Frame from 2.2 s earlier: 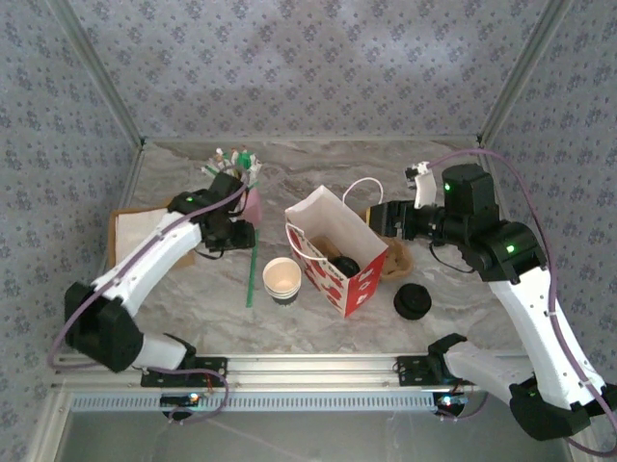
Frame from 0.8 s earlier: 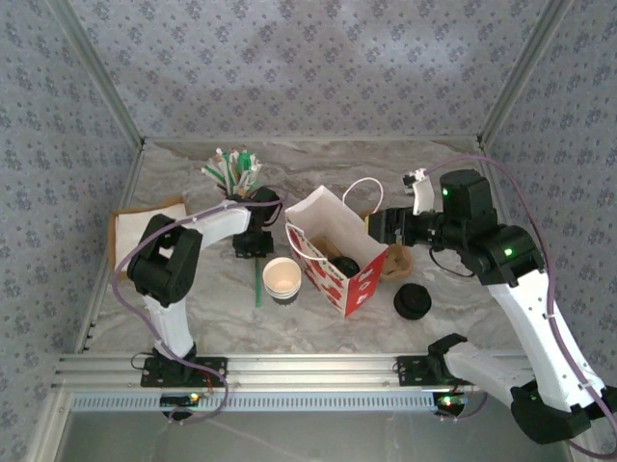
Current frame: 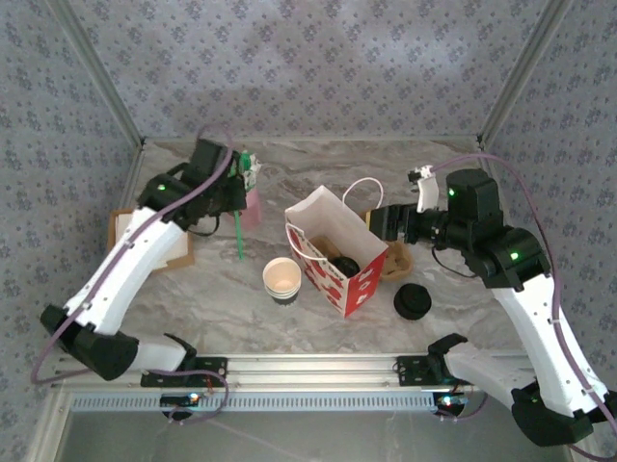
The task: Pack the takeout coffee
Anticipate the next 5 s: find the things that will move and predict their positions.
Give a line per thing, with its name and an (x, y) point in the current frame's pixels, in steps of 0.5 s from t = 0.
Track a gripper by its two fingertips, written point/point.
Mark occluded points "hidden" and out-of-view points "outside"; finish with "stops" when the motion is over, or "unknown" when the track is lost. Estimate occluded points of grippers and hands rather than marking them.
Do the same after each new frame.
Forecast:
green wrapped straw: (236, 212) (250, 133) (329, 160) (326, 192) (316, 218) (333, 244) (341, 257) stops
robot's left gripper: (233, 194)/(233, 194) (247, 119)/(248, 119) (330, 151)/(330, 151) (331, 182)/(332, 182) (314, 183)/(327, 193) (261, 160)/(297, 173) (161, 197)/(196, 180) (136, 240)/(157, 222) (146, 248)/(160, 236) (153, 245)/(163, 237) (154, 241)/(160, 237)
robot's right gripper: (368, 216)/(388, 214) (363, 210)/(383, 207) (358, 221)/(378, 216) (356, 223)/(376, 217) (356, 222)/(376, 217) (349, 209)/(369, 204) (300, 178)/(321, 173) (255, 218)/(275, 207) (235, 227)/(255, 215) stops

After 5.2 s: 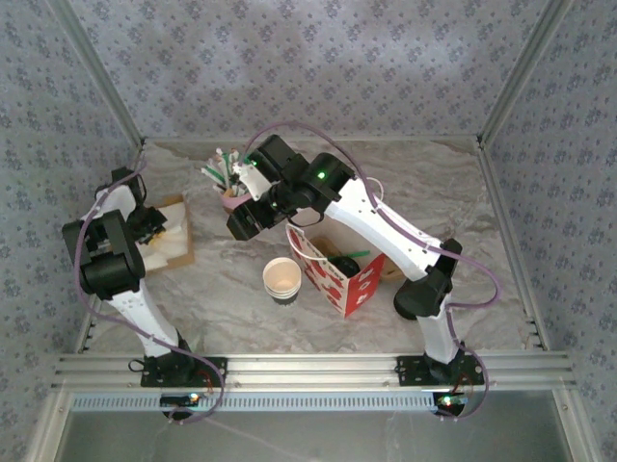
white paper napkin: (152, 238) (150, 235) (149, 213) (169, 179) (252, 172) (280, 199) (292, 203) (303, 203) (316, 214) (325, 230) (322, 233)
robot's left gripper: (154, 239)/(158, 236) (149, 230)/(150, 229) (144, 219)/(144, 219) (163, 179)/(163, 179) (238, 175)/(238, 175) (284, 185)/(284, 185) (294, 176)/(294, 176) (309, 174)/(310, 174) (268, 165)/(292, 162) (239, 193)/(270, 188) (239, 204)/(271, 198)
robot's right gripper: (234, 232)/(254, 220) (234, 232)/(254, 220) (235, 234)/(255, 221) (244, 219)/(263, 203) (262, 186)/(276, 164) (271, 201)/(283, 175) (294, 209)/(302, 190) (301, 197)/(301, 196) (322, 213)/(323, 212) (327, 226)/(328, 226) (323, 229)/(324, 228)

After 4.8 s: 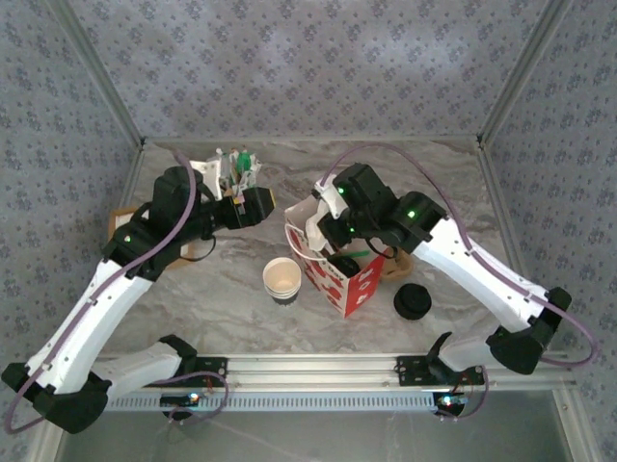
white paper napkin: (321, 231) (323, 235) (324, 239) (326, 244) stops
robot's left gripper: (239, 202)/(270, 197) (240, 207)/(271, 201) (236, 208)/(268, 201) (206, 209)/(242, 201) (155, 221)/(196, 207) (142, 252)/(177, 233) (152, 261)/(186, 247) (157, 243)/(191, 234) (171, 227)/(204, 221) stops
robot's right gripper: (323, 226)/(324, 225) (319, 233)/(320, 232) (312, 238)/(324, 230) (313, 234)/(340, 213) (359, 214)/(397, 194) (421, 206)/(461, 212) (439, 223)/(472, 238) (431, 222)/(464, 232) (420, 220)/(454, 225) stops

